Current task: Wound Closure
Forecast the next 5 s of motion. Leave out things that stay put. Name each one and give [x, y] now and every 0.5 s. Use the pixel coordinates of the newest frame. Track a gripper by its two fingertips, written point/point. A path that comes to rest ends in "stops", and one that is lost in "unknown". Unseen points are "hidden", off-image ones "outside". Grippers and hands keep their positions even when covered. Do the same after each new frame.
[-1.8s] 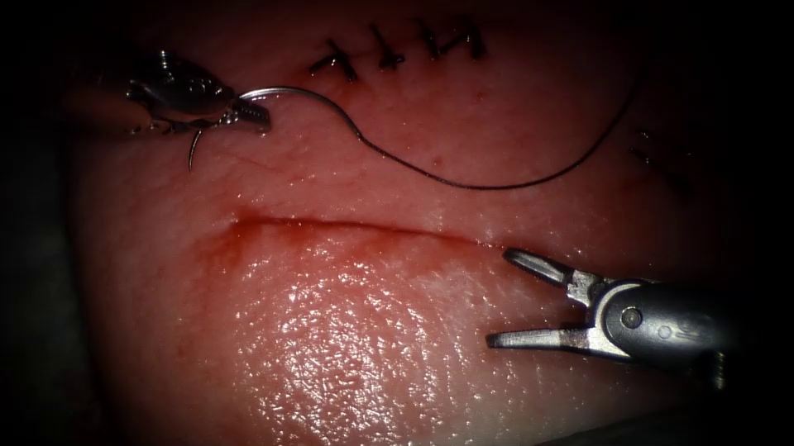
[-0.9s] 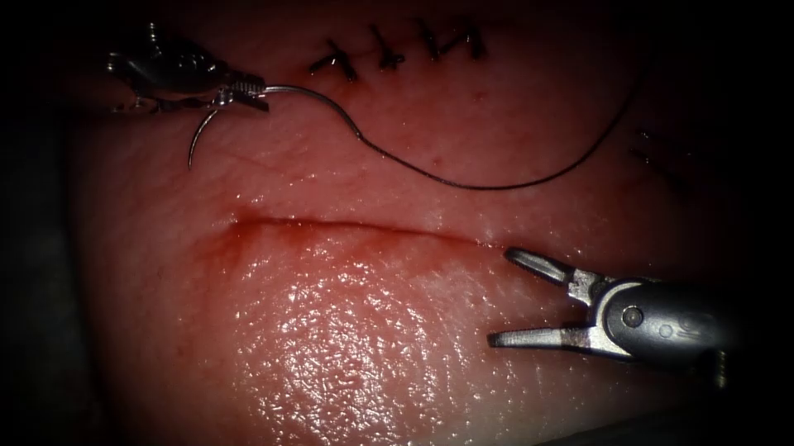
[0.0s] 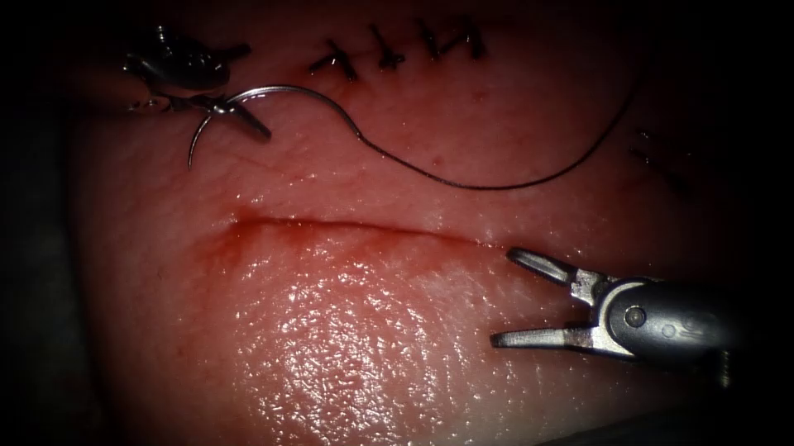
curved suture needle with thread: [236, 111] [236, 111] [234, 116] [231, 120] [253, 118] [276, 116] [307, 123] [351, 141] [371, 169] [384, 190] [395, 198]
left gripper: [248, 48]/[268, 136] [256, 72]/[267, 146] [254, 88]/[264, 139] [257, 100]/[258, 115] [277, 106]/[278, 118] [298, 111]/[297, 120] [326, 123]/[326, 130] [367, 144]/[368, 151] [389, 169]/[390, 178] [407, 186]/[409, 195] [417, 193]/[420, 203]
right gripper: [507, 254]/[491, 339] [507, 255]/[491, 342] [506, 258]/[489, 346] [506, 259]/[490, 348] [507, 254]/[485, 340] [507, 249]/[481, 332] [510, 239]/[480, 314] [517, 222]/[485, 282] [514, 194]/[488, 247] [502, 163]/[481, 214] [482, 142]/[463, 193]

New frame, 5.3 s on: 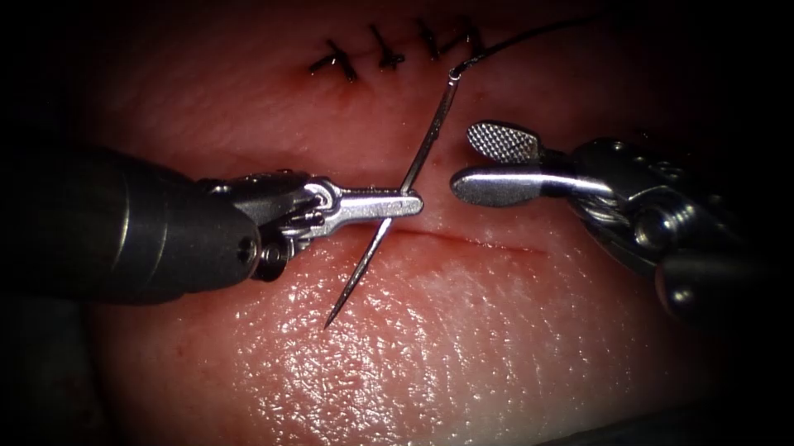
curved suture needle with thread: [397, 201] [407, 206] [411, 204] [415, 202] [414, 202] [428, 216] [438, 221] [451, 224] [465, 227] [462, 218] [440, 200]
left gripper: [418, 197]/[421, 207] [427, 203]/[431, 213] [431, 202]/[434, 212] [435, 201]/[438, 211] [434, 201]/[438, 211] [419, 185]/[429, 230] [407, 190]/[402, 254] [377, 209]/[379, 264] [348, 228]/[356, 274] [323, 243]/[331, 273] [306, 257]/[308, 269]
right gripper: [468, 133]/[450, 185] [452, 124]/[433, 175] [430, 125]/[416, 161] [408, 126]/[399, 147] [402, 125]/[393, 142] [411, 138]/[404, 157] [422, 140]/[414, 159] [436, 136]/[428, 157] [450, 132]/[442, 154] [444, 123]/[437, 149] [417, 111]/[411, 140]

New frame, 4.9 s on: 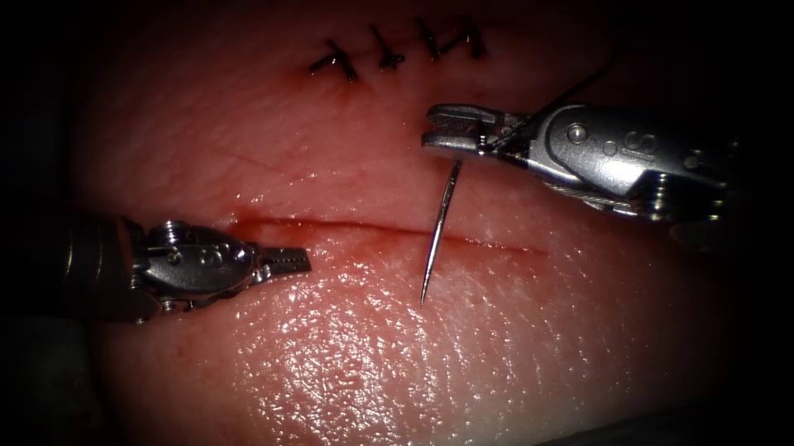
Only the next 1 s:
curved suture needle with thread: [450, 204] [401, 184] [351, 163]
left gripper: [306, 254]/[309, 266] [304, 270]/[306, 282] [302, 285]/[302, 297]
right gripper: [428, 114]/[422, 142] [373, 100]/[369, 129] [319, 87]/[316, 115]

